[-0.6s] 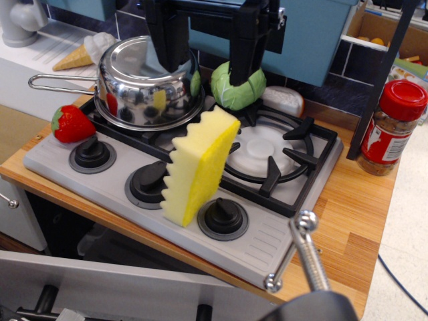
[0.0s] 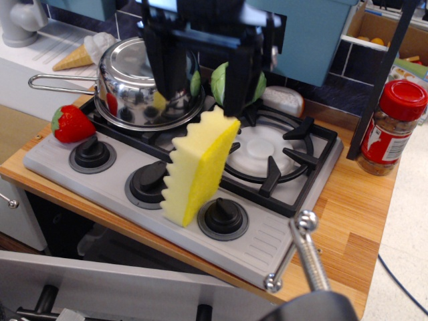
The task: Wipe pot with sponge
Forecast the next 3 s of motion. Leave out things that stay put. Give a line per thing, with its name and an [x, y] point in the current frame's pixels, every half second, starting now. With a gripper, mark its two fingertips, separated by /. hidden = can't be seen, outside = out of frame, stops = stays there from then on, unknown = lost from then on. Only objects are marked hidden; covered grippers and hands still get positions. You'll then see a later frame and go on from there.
yellow sponge: [199, 167] [199, 167] [199, 168] [199, 172] [181, 63] [152, 18] [140, 23]
black robot gripper: [171, 99]/[233, 115] [180, 126]/[237, 144] [188, 146]/[236, 164] [196, 154]/[227, 172] [167, 35]/[185, 46] outside [118, 0]/[133, 5]

